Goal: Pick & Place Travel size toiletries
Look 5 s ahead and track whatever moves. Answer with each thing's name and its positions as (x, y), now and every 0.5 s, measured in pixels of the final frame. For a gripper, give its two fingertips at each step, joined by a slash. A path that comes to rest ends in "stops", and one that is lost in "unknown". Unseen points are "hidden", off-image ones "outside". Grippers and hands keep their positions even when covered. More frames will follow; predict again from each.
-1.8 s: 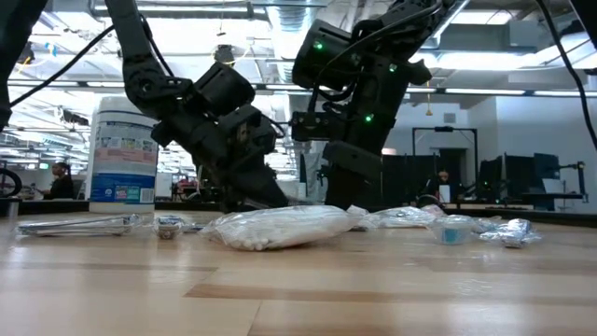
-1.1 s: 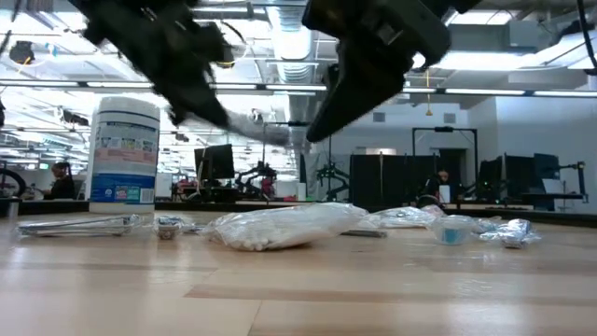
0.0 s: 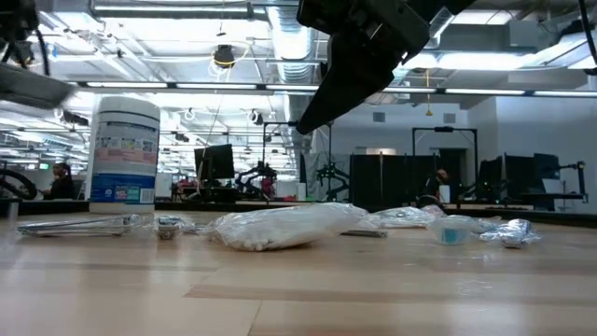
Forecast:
robot's right gripper: (303, 129)/(301, 132) (298, 124)/(297, 128) (290, 118)/(289, 122) (288, 116)/(288, 121) (283, 111)/(283, 116) stops

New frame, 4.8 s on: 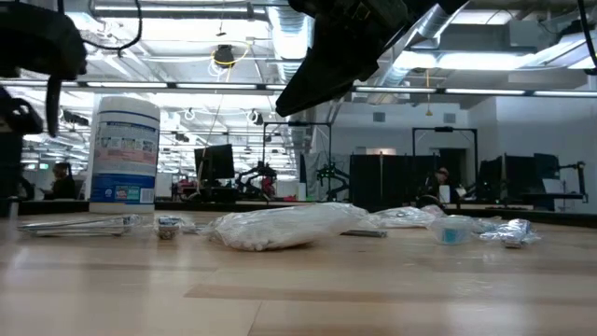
wrapped metal tweezers: (77, 226) (77, 226) (77, 226) (77, 226) (77, 226) (77, 226) (77, 226) (77, 226) (77, 226) (77, 226) (106, 225)
robot's left gripper: outside (69, 116)/(69, 116) (151, 65)/(151, 65) (159, 105)/(159, 105) (118, 59)/(117, 59) (123, 58)/(122, 58) (110, 96)/(110, 96) (154, 143)/(154, 143) (118, 164)/(118, 164) (109, 217)/(109, 217) (185, 204)/(185, 204)
robot's right gripper: (280, 108)/(280, 114) (281, 109)/(281, 115) (289, 117)/(289, 122) (298, 120)/(297, 126) (427, 98)/(405, 117) outside (228, 115)/(237, 129) (217, 103)/(222, 111) (211, 143)/(212, 143) (208, 130)/(208, 130) (208, 130)/(208, 130)

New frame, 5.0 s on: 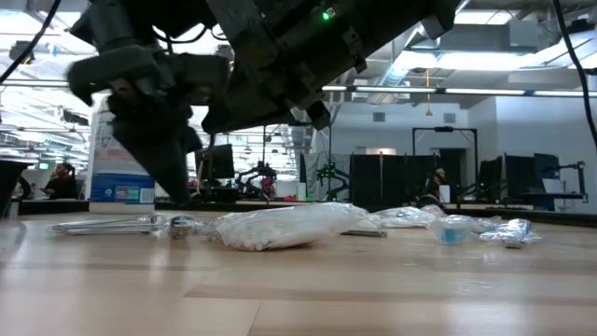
wrapped nail clipper: (182, 227) (182, 227) (187, 225) (189, 225) (189, 225) (189, 226) (205, 225) (257, 205) (315, 69) hidden hidden
robot's left gripper: (185, 204)/(185, 204) (139, 218)/(139, 218) (193, 186)/(193, 186) (160, 54)/(160, 53) (164, 55)/(163, 55) (161, 55)/(161, 55) (162, 52)/(162, 52) (163, 52)/(162, 51) (162, 53)/(162, 53) (163, 46)/(162, 46) (177, 12)/(176, 12)
robot's right gripper: (208, 130)/(208, 130) (222, 148)/(222, 148) (243, 175)/(245, 175) (231, 187)/(245, 192) (221, 175)/(231, 178) (205, 226)/(215, 225) (222, 258)/(229, 255) (253, 213)/(254, 212) (311, 68)/(311, 68) outside outside

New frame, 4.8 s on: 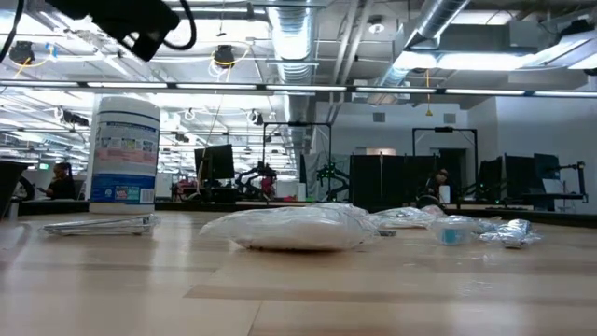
wrapped nail clipper: (513, 233) (513, 233) (513, 233) (513, 233) (513, 233) (513, 233) (513, 233) (513, 233) (509, 233) (451, 186) hidden
dental floss case with blue label: (452, 231) (452, 231) (452, 231) (452, 231) (452, 231) (452, 231) (452, 231) (452, 231) (442, 230) (404, 226) (395, 225)
wrapped toothbrush: (478, 225) (478, 225) (478, 225) (478, 225) (478, 225) (478, 225) (478, 225) (478, 225) (470, 225) (456, 224) (453, 224)
robot's left gripper: (171, 19)/(171, 19) (189, 19)/(189, 19) (191, 19)/(191, 19) (183, 15)/(183, 15) (167, 17)/(167, 17) outside outside outside outside outside outside
robot's right gripper: outside outside outside outside (591, 95)/(562, 100) (517, 152)/(491, 149) (547, 196)/(485, 183) (554, 228)/(500, 214) (539, 252)/(497, 239) (483, 218)/(476, 216) (560, 9)/(558, 16)

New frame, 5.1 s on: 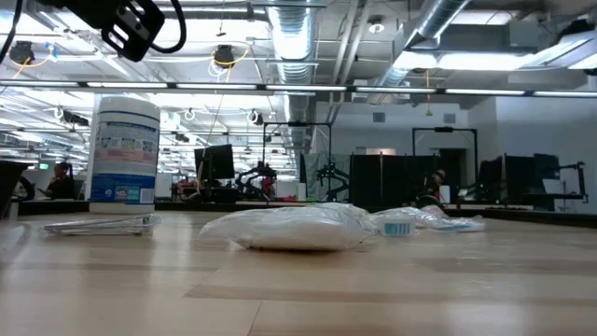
robot's right gripper: outside outside outside outside outside outside (430, 21)/(429, 26) outside outside (345, 44)/(354, 34) (370, 75)/(379, 65)

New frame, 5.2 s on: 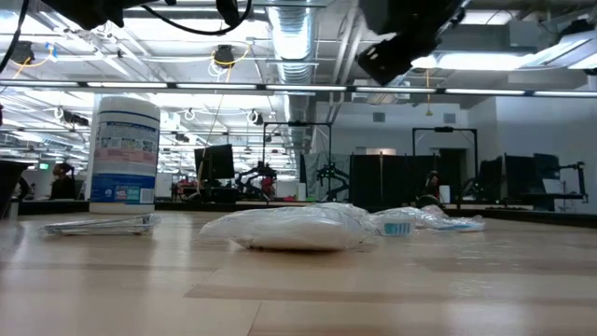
robot's left gripper: outside outside outside outside outside outside (315, 22)/(315, 22) (391, 119)/(394, 113) (411, 169)/(421, 170) (409, 189)/(428, 193) (419, 219)/(441, 228)
robot's right gripper: (386, 74)/(396, 67) (414, 59)/(426, 56) (395, 42)/(406, 40) (371, 44)/(380, 42) (352, 108)/(358, 108) (378, 105)/(383, 108) (400, 65)/(404, 72) (401, 59)/(404, 68) (398, 40)/(400, 51) stops

